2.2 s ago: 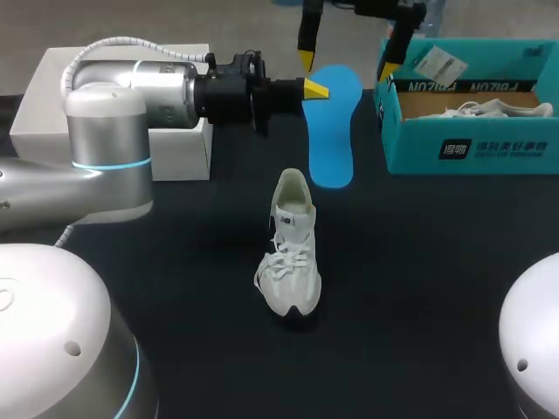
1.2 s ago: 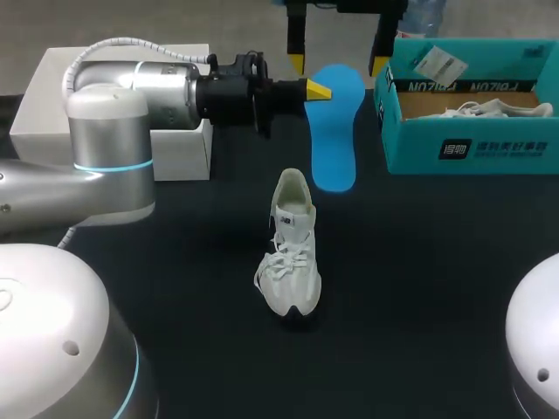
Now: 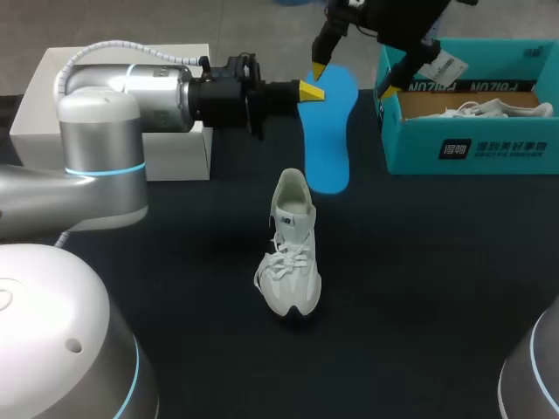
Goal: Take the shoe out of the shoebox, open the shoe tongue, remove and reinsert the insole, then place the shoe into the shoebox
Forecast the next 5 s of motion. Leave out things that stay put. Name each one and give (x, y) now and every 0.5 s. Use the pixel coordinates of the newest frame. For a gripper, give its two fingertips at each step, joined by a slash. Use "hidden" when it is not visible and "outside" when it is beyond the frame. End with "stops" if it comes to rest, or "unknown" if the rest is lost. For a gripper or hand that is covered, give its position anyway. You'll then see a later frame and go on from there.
blue and black insole: (328, 127) (323, 127) (323, 124) (322, 122) (319, 120) (319, 120) (316, 122) (316, 110) (315, 94) (316, 86) (317, 87)
robot's left gripper: (324, 101)/(324, 97) (320, 100)/(320, 96) (318, 100)/(318, 96) (318, 95)/(318, 92) (315, 93)/(315, 90) (315, 93)/(315, 89) (313, 95)/(313, 92) (312, 86)/(312, 84) (308, 78)/(308, 78) (309, 80)/(309, 81) (308, 85)/(308, 88)
robot's right gripper: (318, 78)/(374, 95) (329, 80)/(376, 103) (338, 83)/(374, 114) (344, 77)/(372, 110) (370, 101)/(380, 136) (380, 112)/(380, 146) (387, 107)/(385, 140) stops

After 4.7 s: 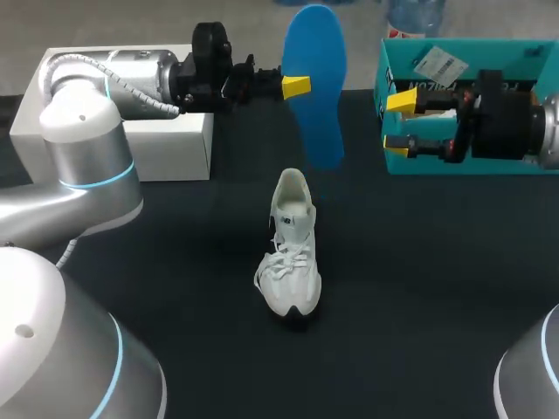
blue and black insole: (317, 85) (316, 88) (315, 92) (314, 95) (315, 96) (322, 99) (333, 99) (338, 97) (341, 95) (343, 100) (350, 91)
robot's left gripper: (310, 81)/(310, 83) (308, 85)/(308, 89) (309, 93)/(308, 97) (308, 98)/(308, 102) (308, 100)/(307, 103) (314, 108)/(314, 110) (331, 108)/(331, 111) (334, 107)/(334, 109) (337, 105)/(337, 107) (324, 96)/(323, 115) (286, 82)/(282, 113)
robot's right gripper: (387, 106)/(385, 140) (386, 106)/(384, 139) (386, 106)/(384, 140) (386, 106)/(384, 139) (386, 106)/(384, 139) (380, 104)/(379, 137) (356, 96)/(356, 122) (348, 104)/(349, 117) (343, 111)/(343, 113) (345, 113)/(345, 115) (351, 107)/(351, 109)

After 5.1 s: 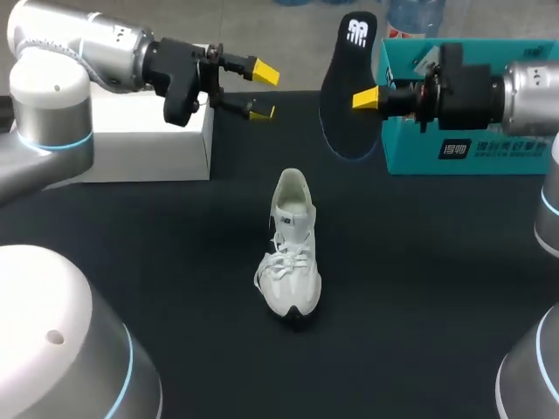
blue and black insole: (351, 89) (352, 69) (338, 45) (323, 37) (314, 33) (309, 27) (297, 49) (296, 67) (297, 77) (296, 99) (297, 106)
robot's left gripper: (278, 81)/(274, 111) (241, 71)/(235, 99) (193, 63)/(190, 88) (183, 78)/(179, 100) stops
robot's right gripper: (353, 104)/(353, 105) (355, 85)/(356, 86) (340, 62)/(341, 63) (326, 52)/(327, 53) (316, 46)/(317, 47) (314, 38)/(315, 39) (298, 66)/(299, 66) (298, 87)/(299, 87) (298, 98)/(299, 98) (298, 124)/(298, 124) (298, 130)/(299, 131)

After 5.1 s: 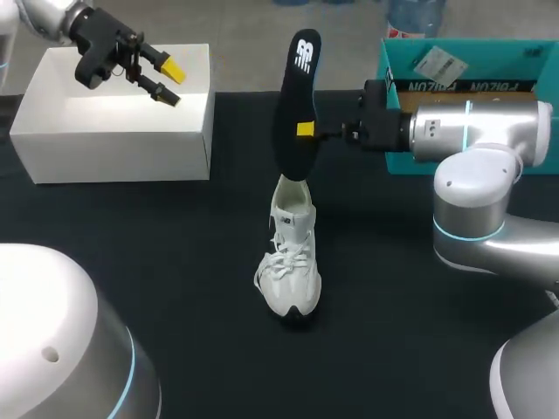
blue and black insole: (297, 107) (297, 120) (295, 127) (295, 144) (295, 160) (296, 175) (295, 185) (295, 182) (294, 181) (292, 183) (293, 191)
robot's right gripper: (298, 130)/(299, 131) (299, 145)/(300, 145) (298, 153)/(299, 153) (293, 167)/(294, 166) (294, 183)/(295, 182) (295, 198)/(296, 198) (294, 209)/(295, 209) (292, 200)/(298, 197) (297, 183)/(304, 180) (297, 189)/(298, 189) (298, 207)/(299, 206)

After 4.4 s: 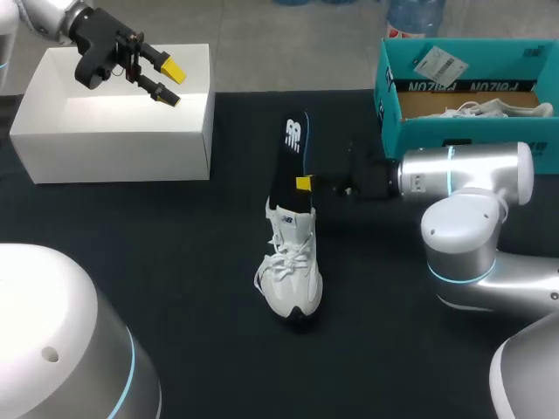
blue and black insole: (292, 182) (293, 189) (293, 197) (293, 206) (292, 215) (291, 223) (290, 231) (290, 236) (291, 239) stops
robot's right gripper: (297, 184)/(298, 184) (298, 207)/(299, 207) (295, 190)/(303, 186) (298, 188)/(298, 188) (294, 208)/(295, 208) (294, 187)/(299, 184) (293, 188)/(293, 188) (290, 206)/(292, 205) (289, 190)/(296, 188) (290, 198)/(290, 198) (286, 203)/(292, 202)

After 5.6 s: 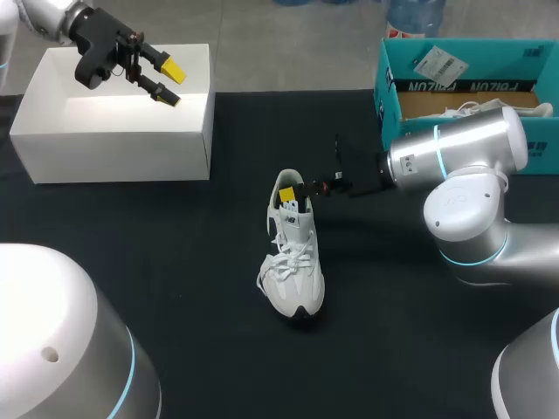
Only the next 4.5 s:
robot's right gripper: (281, 197)/(299, 193) (282, 190)/(301, 185) (289, 178)/(302, 179) (295, 173)/(295, 173) (296, 178)/(296, 178) (286, 183)/(286, 183) (292, 190)/(292, 190) (291, 192)/(291, 192) (290, 211)/(290, 211) (287, 228)/(287, 228)

